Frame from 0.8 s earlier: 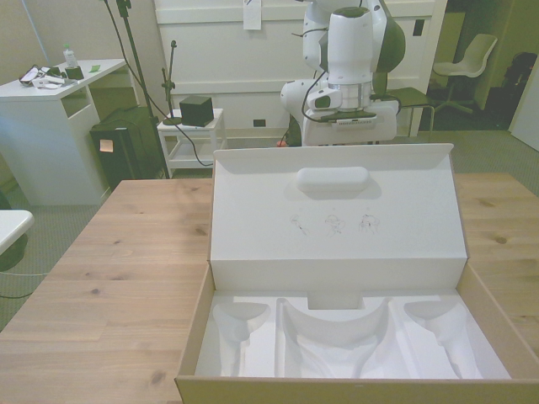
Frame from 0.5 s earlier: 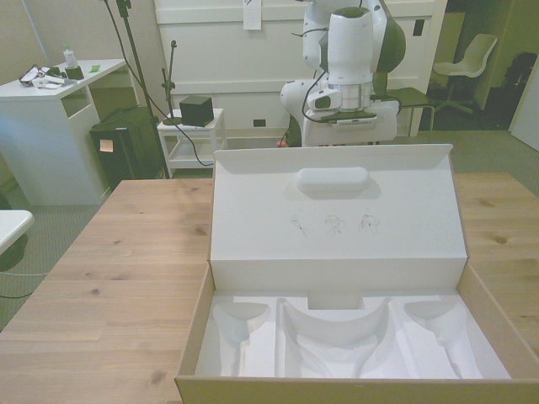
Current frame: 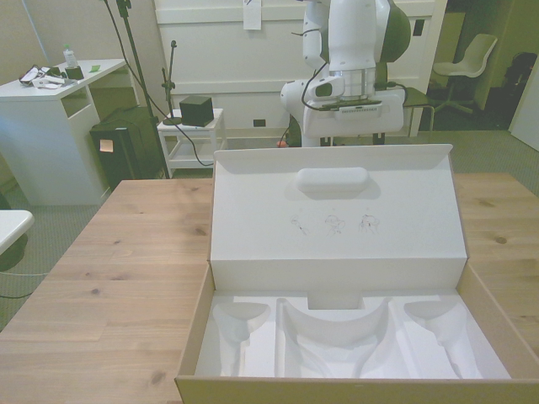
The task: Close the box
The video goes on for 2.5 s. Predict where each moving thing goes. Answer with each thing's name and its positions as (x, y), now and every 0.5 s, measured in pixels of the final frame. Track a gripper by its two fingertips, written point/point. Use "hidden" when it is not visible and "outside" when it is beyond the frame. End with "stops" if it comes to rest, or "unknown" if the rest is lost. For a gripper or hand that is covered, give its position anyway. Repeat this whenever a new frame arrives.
cardboard box with hinged lid: (349, 284) (349, 283) (349, 282) (350, 278) (352, 278) (356, 323)
gripper: (334, 175)/(370, 172) (333, 169)/(372, 165) (328, 162)/(372, 157) (310, 149)/(362, 143) (288, 150)/(347, 144) (267, 193)/(332, 185)

